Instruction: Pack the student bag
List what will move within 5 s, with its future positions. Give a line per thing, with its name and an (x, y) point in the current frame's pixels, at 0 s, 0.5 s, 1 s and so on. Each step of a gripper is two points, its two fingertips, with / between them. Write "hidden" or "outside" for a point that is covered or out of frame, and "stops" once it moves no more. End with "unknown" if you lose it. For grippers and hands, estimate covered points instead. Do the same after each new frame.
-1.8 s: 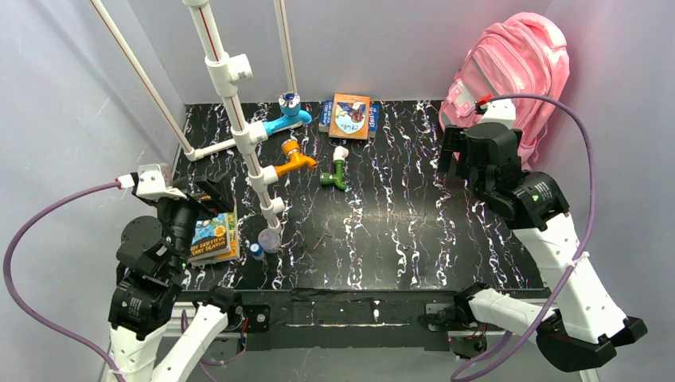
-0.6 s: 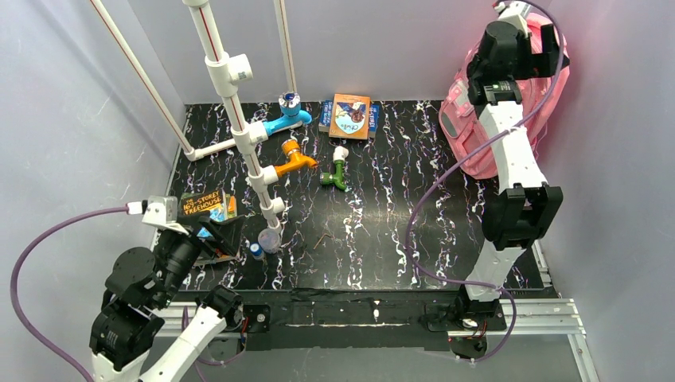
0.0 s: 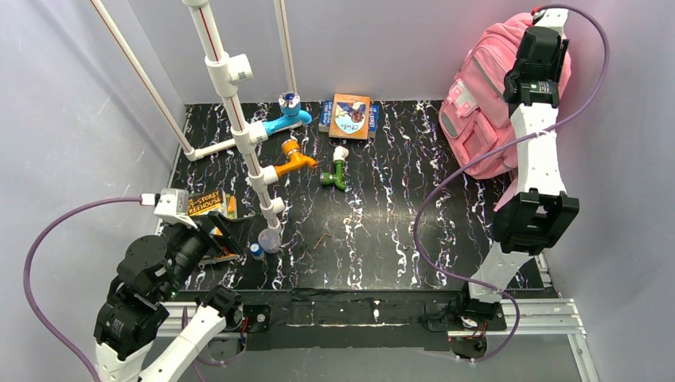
pink backpack: (503, 96) (478, 109) (425, 131) (442, 160) (439, 193) (436, 198) (436, 198) (432, 202) (427, 206) (401, 203) (376, 200)
green faucet: (335, 171) (335, 171) (335, 171) (335, 171) (334, 170) (333, 170) (333, 170) (333, 170) (333, 170) (319, 162) (304, 154)
robot's left gripper: (222, 215)/(253, 215) (219, 211)/(250, 216) (238, 215)/(265, 220) (248, 222)/(274, 227) (275, 240)/(294, 249) (275, 228)/(296, 239) (298, 202)/(321, 227) (360, 232)/(381, 264) (372, 244)/(395, 272) (370, 245)/(395, 272) (370, 241)/(396, 263)
robot's right gripper: (545, 71)/(560, 73) (480, 92)/(483, 92) (479, 70)/(482, 72) (519, 168)/(521, 170) (416, 248)/(433, 254) (433, 200)/(461, 207) (450, 189)/(481, 200) (409, 220)/(439, 224) (473, 199)/(500, 220) (397, 214)/(425, 221) (438, 212)/(450, 220)

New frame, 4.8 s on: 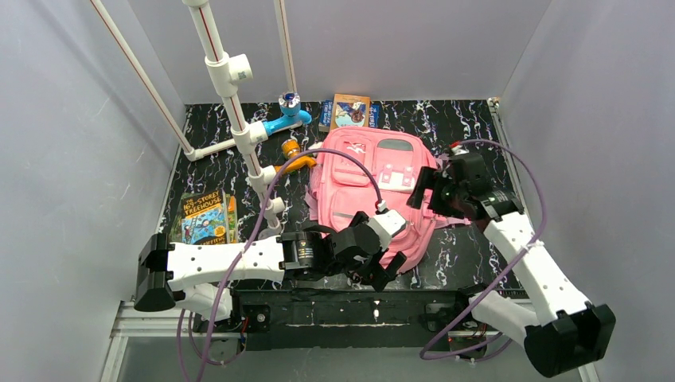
robot's left gripper: (369, 245)/(394, 271) (371, 239)/(396, 259) (373, 225)/(397, 247) (387, 227)/(391, 231) (390, 223)/(390, 224) (390, 226)/(391, 226) (390, 218)/(391, 219) (388, 217)/(388, 217) (388, 217)/(389, 217) (390, 211)/(390, 211) (399, 206)/(400, 207)
robot's right gripper: (409, 202)/(438, 209) (438, 211)/(446, 217) (434, 211)/(445, 219) (435, 216)/(445, 224) (433, 210)/(442, 219) (440, 201)/(451, 216) (433, 201)/(454, 199) (432, 223)/(446, 212) (424, 219)/(433, 211) (422, 208)/(422, 208) (415, 245)/(415, 245)

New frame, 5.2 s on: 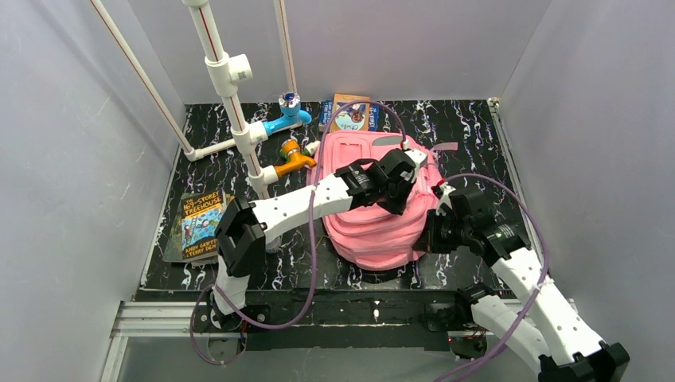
pink backpack: (379, 198) (379, 201) (379, 200) (380, 198) (379, 198) (379, 199) (379, 199) (385, 200) (404, 205) (417, 208) (426, 213)
robot's left gripper: (402, 206)/(402, 206) (390, 215)/(411, 226) (377, 251)/(398, 269) (390, 247)/(398, 254) (393, 254)/(393, 254) (390, 253)/(390, 253) (392, 254)/(392, 254) (372, 250)/(372, 250) (343, 234)/(344, 234) (357, 218)/(357, 218) (381, 237)/(381, 237)
robot's right gripper: (414, 247)/(414, 247) (398, 256)/(398, 256) (398, 255)/(398, 255) (400, 252)/(400, 252) (411, 237)/(420, 246) (410, 231)/(430, 245) (404, 232)/(418, 246) (440, 216)/(440, 216) (465, 223)/(465, 223) (482, 202)/(485, 203) (414, 229)/(443, 230)

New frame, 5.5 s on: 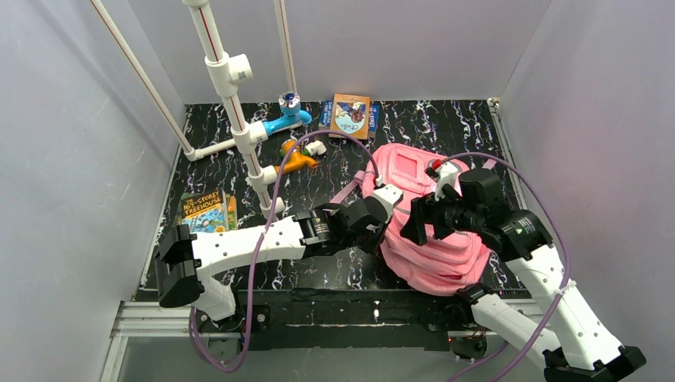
pink backpack: (429, 217) (433, 214) (435, 212) (436, 210) (438, 208) (441, 206) (453, 201) (464, 197) stops
robot's left gripper: (381, 238)/(381, 238) (391, 226)/(392, 227) (393, 222)/(393, 223) (379, 199)/(379, 199) (370, 189)/(386, 196) (341, 219)/(363, 240) (332, 228)/(349, 254) (298, 217)/(313, 252) (283, 220)/(301, 251) (288, 226)/(305, 255) (320, 223)/(337, 251)
robot's right gripper: (401, 231)/(424, 220) (400, 223)/(413, 214) (408, 218)/(409, 218) (428, 217)/(429, 217) (425, 218)/(425, 218) (414, 192)/(414, 192) (388, 166)/(416, 172) (351, 138)/(371, 152) (353, 127)/(367, 142) (356, 134)/(356, 134) (371, 141)/(371, 141)

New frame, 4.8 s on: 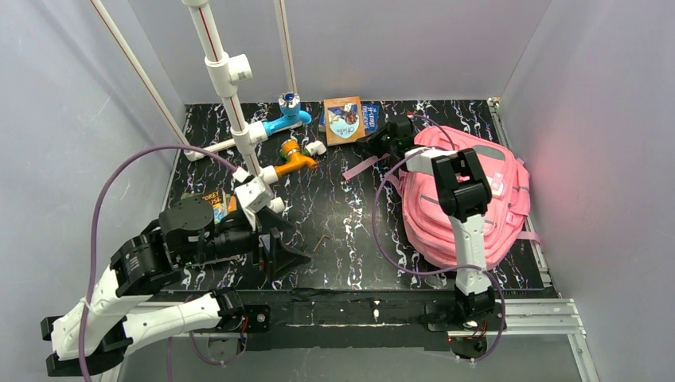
orange paperback book: (344, 120) (358, 148) (361, 190) (364, 225) (364, 225) (365, 226) (365, 224) (366, 221) (367, 219) (375, 210) (387, 198)
white pipe frame with blue and orange faucets: (245, 129) (245, 129) (245, 129) (245, 129) (245, 129) (245, 129) (245, 129) (245, 129) (245, 129) (238, 130) (228, 133)
robot's left gripper: (295, 227)/(313, 255) (353, 231)/(371, 267) (377, 198)/(399, 227) (364, 191)/(386, 216) (342, 217)/(370, 236) (334, 245)/(360, 248) (343, 245)/(362, 242) (347, 246)/(361, 243) (359, 237)/(359, 237) (364, 222)/(364, 222) (374, 219)/(374, 219)
robot's right gripper: (359, 139)/(359, 139) (385, 156)/(385, 156) (403, 194)/(403, 194) (404, 206)/(406, 207) (375, 218)/(394, 222) (380, 234)/(394, 236) (381, 237)/(390, 239) (382, 238)/(388, 239) (379, 238)/(389, 240) (381, 215)/(403, 224) (398, 174)/(400, 180)

